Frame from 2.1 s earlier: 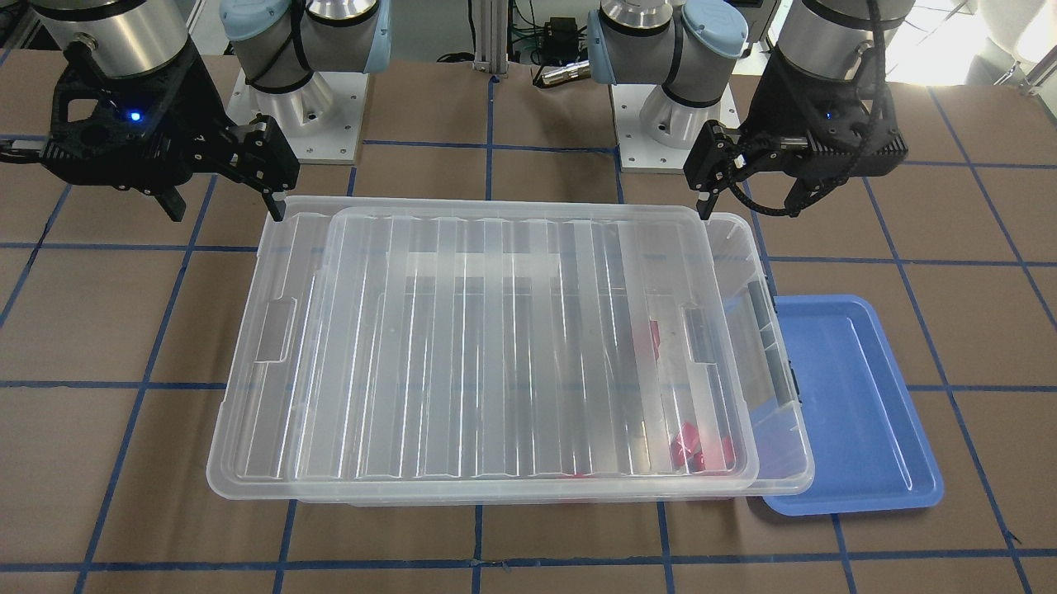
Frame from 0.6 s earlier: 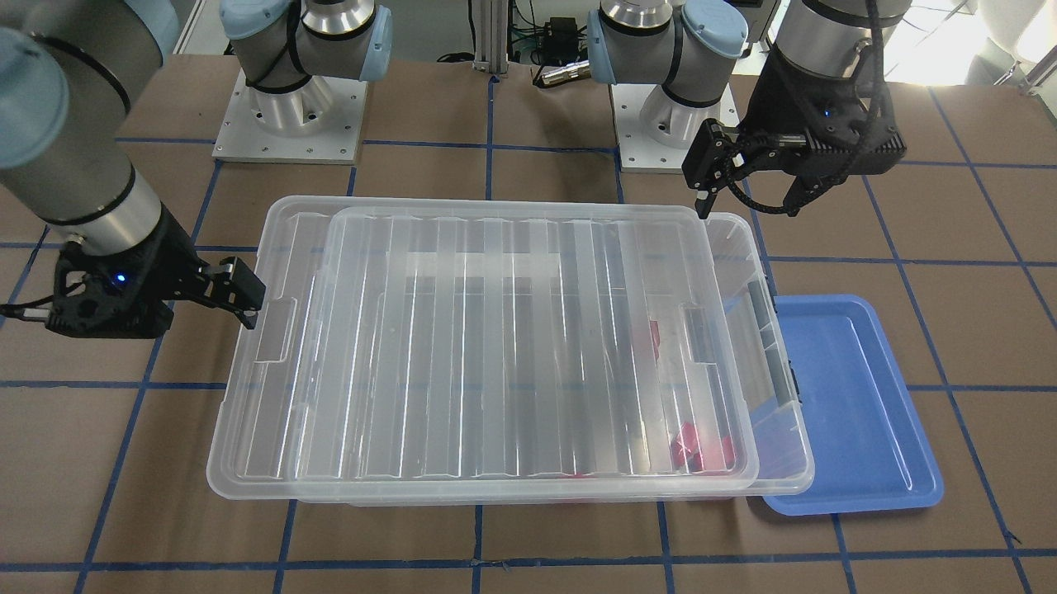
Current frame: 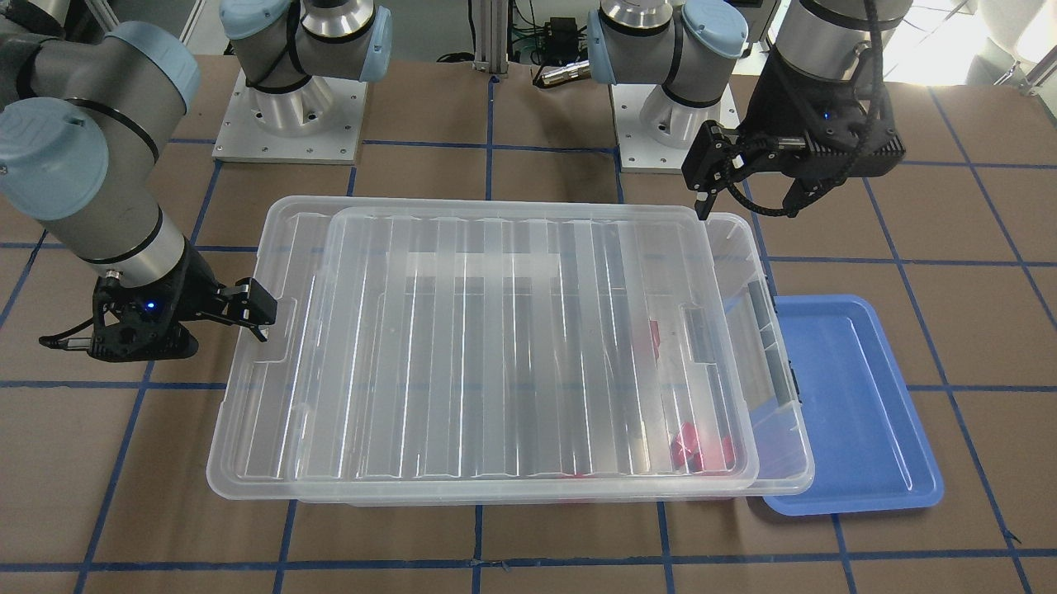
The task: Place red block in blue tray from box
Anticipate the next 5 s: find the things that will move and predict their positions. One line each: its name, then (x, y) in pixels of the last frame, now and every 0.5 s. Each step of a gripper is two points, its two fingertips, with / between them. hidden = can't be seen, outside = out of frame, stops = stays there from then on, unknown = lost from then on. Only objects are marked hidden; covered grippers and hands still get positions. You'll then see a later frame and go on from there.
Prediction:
clear plastic box lid: (484, 345) (430, 345) (392, 345) (362, 345) stops
robot's left gripper: (783, 213)/(703, 215) (783, 213)/(702, 215) (783, 213)/(703, 216) (783, 214)/(703, 216) (783, 214)/(702, 215) (773, 230)/(695, 232) (744, 293)/(673, 294) (723, 307)/(657, 309) (706, 325)/(646, 328) (694, 332)/(637, 336) (684, 329)/(630, 334)
robot's right gripper: (261, 334)/(188, 339) (207, 336)/(130, 342) (158, 339)/(79, 344) (134, 337)/(54, 343) (123, 335)/(40, 341) (77, 271)/outside (136, 197)/(41, 199) (274, 204)/(183, 200) (293, 219)/(203, 214) stops

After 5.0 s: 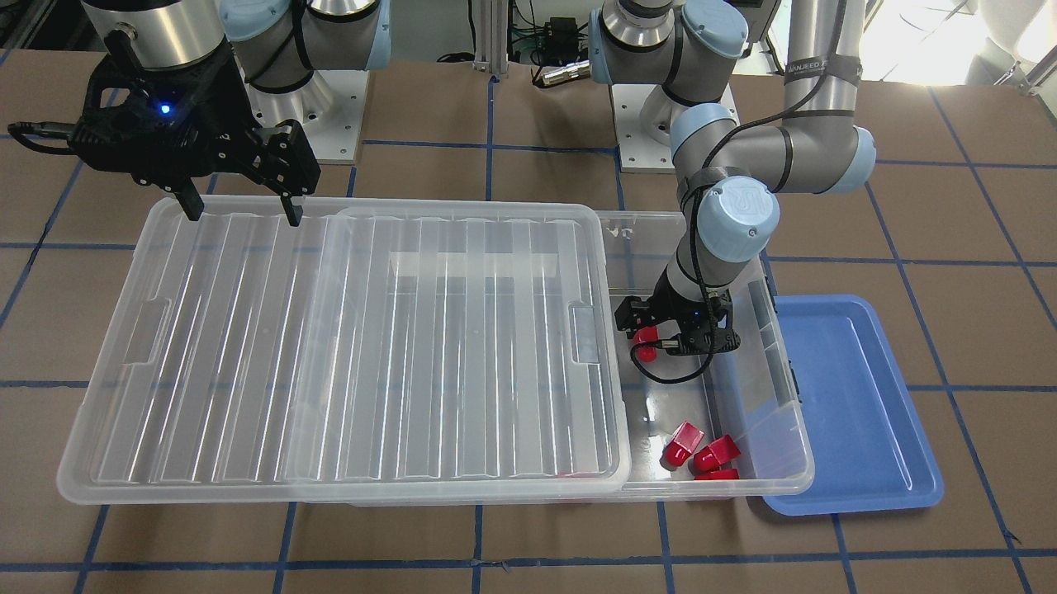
clear plastic box lid: (358, 345) (358, 345) (358, 345) (358, 345) (358, 345) (358, 345) (363, 345) (388, 346) (420, 346) (473, 346) (527, 346)
red block: (646, 340) (653, 343) (677, 340) (735, 325) (794, 311) (843, 313) (863, 353) (846, 371) (832, 384) stops
robot's left gripper: (684, 329)/(630, 334) (678, 338)/(628, 342) (663, 343)/(643, 345) (685, 331)/(662, 333) (739, 294)/(713, 296) (864, 304)/(839, 305) (867, 358)/(846, 358) (854, 380)/(832, 380) (891, 363)/(835, 362) (880, 272)/(808, 270) (803, 225)/(725, 226)
robot's right gripper: (293, 220)/(203, 215) (293, 220)/(203, 215) (294, 220)/(203, 215) (289, 222)/(197, 218) (156, 240)/(56, 245) (42, 273)/outside (90, 312)/(12, 320) (115, 317)/(41, 323) (180, 326)/(107, 330) (253, 327)/(180, 329) (271, 330)/(198, 333)

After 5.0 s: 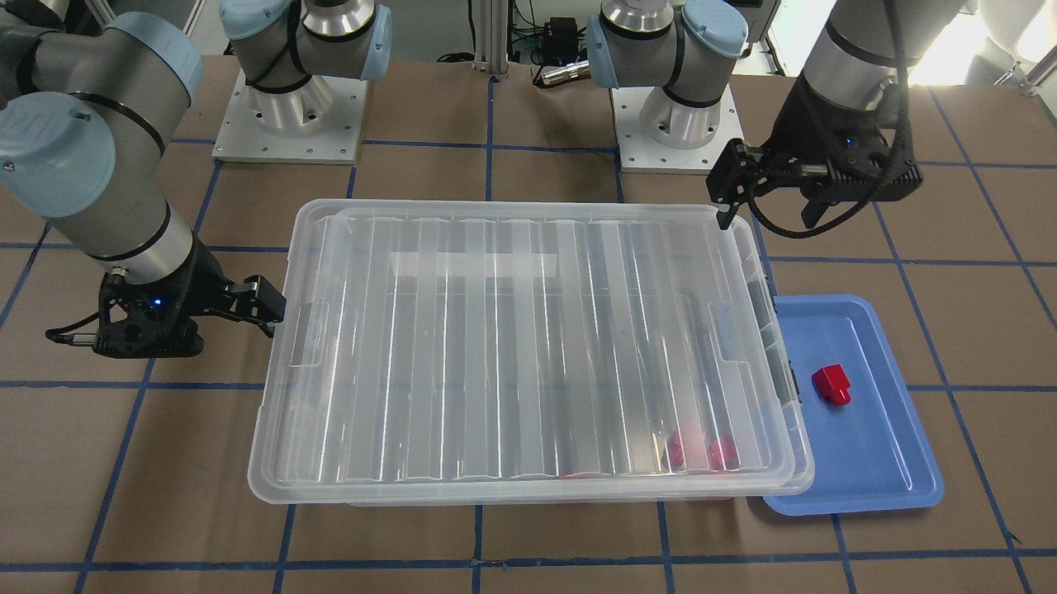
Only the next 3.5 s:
robot's left gripper: (803, 225)/(725, 226) (773, 221)/(694, 222) (770, 226)/(690, 227) (766, 235)/(686, 238) stops
robot's right gripper: (271, 330)/(198, 333) (248, 323)/(167, 326) (289, 234)/(198, 237) (307, 218)/(217, 221) stops

